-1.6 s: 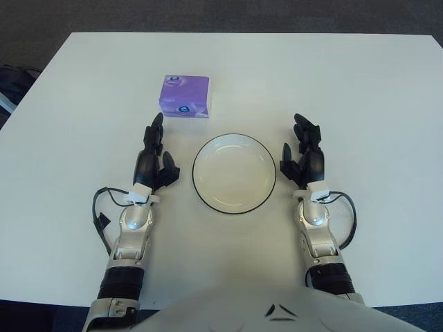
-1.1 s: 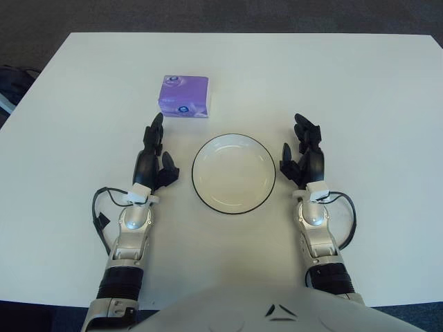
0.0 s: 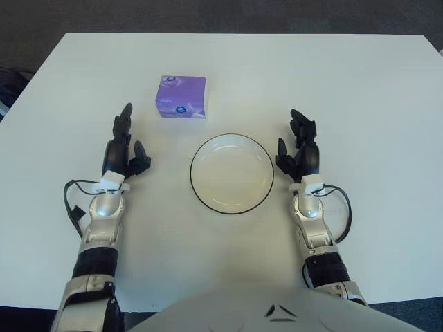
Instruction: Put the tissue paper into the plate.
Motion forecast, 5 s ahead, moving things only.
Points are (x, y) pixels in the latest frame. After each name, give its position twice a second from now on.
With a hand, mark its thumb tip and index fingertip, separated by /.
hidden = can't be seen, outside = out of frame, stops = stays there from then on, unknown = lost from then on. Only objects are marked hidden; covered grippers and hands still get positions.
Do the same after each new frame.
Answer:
left robot hand: (138, 142)/(129, 104) (130, 128)/(120, 84) (122, 114)/(110, 64) (114, 100)/(100, 44) (107, 80)/(88, 22) (99, 60)/(76, 0) (132, 17)/(97, 0) (163, 4)/(132, 0) (184, 15)/(161, 0) (200, 33)/(191, 0) (203, 55)/(207, 6)
right robot hand: (280, 139)/(292, 111) (279, 136)/(291, 109) (277, 133)/(289, 107) (276, 131)/(288, 104) (273, 128)/(285, 102) (271, 125)/(282, 100) (267, 124)/(278, 98) (269, 122)/(279, 97) stops

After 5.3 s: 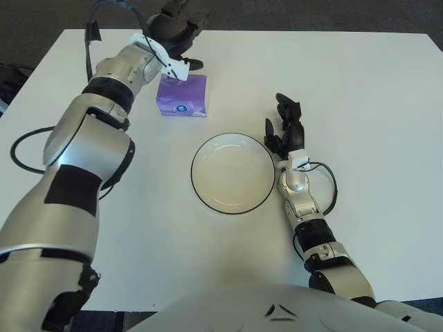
purple tissue pack: (181, 95) (181, 95) (181, 95) (181, 97) (180, 102) (179, 103) stops
left robot hand: (201, 65)/(209, 14) (198, 77)/(208, 33) (190, 90)/(200, 54) (180, 101)/(190, 72) (175, 103)/(187, 79) (176, 99)/(190, 70) (179, 100)/(194, 65) (184, 107)/(199, 72) (190, 113)/(202, 82) stops

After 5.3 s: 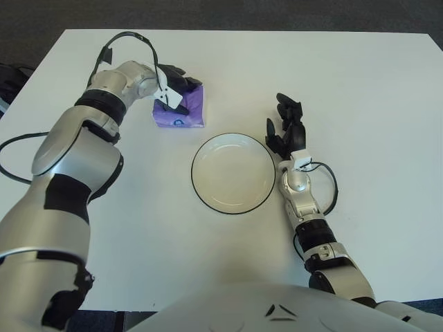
purple tissue pack: (179, 107) (175, 112) (173, 115) (172, 118) (172, 119) (172, 120) (174, 119) (177, 118) (179, 115) (180, 112) (189, 103)
left robot hand: (188, 113)/(201, 84) (183, 120)/(196, 92) (180, 123)/(194, 95) (177, 127)/(192, 99) (177, 129)/(194, 99) (176, 131)/(196, 100) (177, 130)/(196, 99) (180, 126)/(196, 97) (181, 122)/(195, 94) (182, 119)/(194, 90) (189, 113)/(200, 80)
right robot hand: (269, 120)/(278, 95) (269, 120)/(279, 95) (269, 121)/(278, 96) (269, 123)/(278, 98) (269, 125)/(278, 99) (270, 126)/(279, 101) (271, 128)/(279, 103) stops

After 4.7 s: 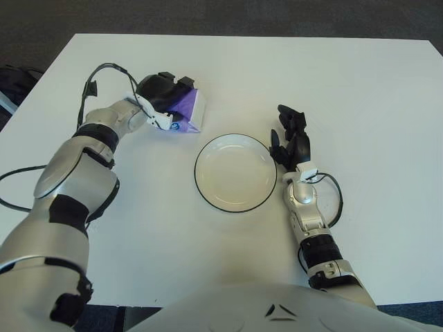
purple tissue pack: (181, 110) (194, 99) (205, 89) (216, 85) (222, 103) (225, 127) (228, 150) (222, 160) (215, 169) (214, 163) (214, 159)
white plate with dark rim: (233, 174) (233, 174) (233, 174) (233, 174) (233, 174) (233, 174) (233, 174) (229, 174) (226, 174) (222, 172) (218, 170)
left robot hand: (183, 117)/(194, 88) (193, 110)/(204, 75) (201, 103)/(211, 63) (209, 101)/(223, 58) (209, 117)/(232, 76) (207, 136)/(239, 100) (205, 156)/(246, 124) (201, 163)/(243, 136) (198, 169)/(239, 147) (199, 163)/(238, 141) (201, 159)/(239, 137)

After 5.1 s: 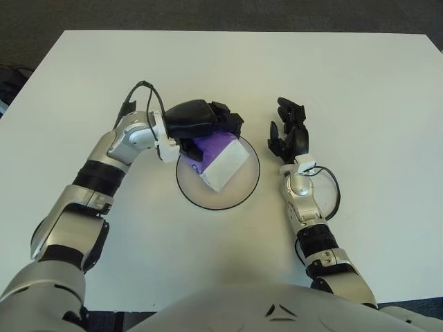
purple tissue pack: (214, 158) (222, 153) (237, 149) (242, 157) (240, 161) stops
left robot hand: (201, 158)/(239, 136) (208, 155)/(244, 131) (222, 159)/(251, 123) (227, 156)/(258, 117) (224, 161)/(261, 117) (222, 163)/(261, 117) (221, 162)/(259, 116) (221, 147)/(255, 92) (215, 120)/(238, 53) (204, 90)/(212, 23) (192, 63)/(190, 3)

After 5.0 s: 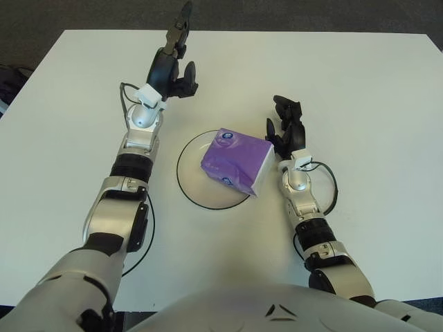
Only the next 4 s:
left robot hand: (192, 63)/(190, 3) (180, 61)/(172, 13) (171, 76)/(160, 41) (171, 92)/(159, 58) (171, 107)/(158, 75) (170, 116)/(158, 84) (169, 121)/(157, 88) (168, 125)/(156, 92) (170, 127)/(158, 93)

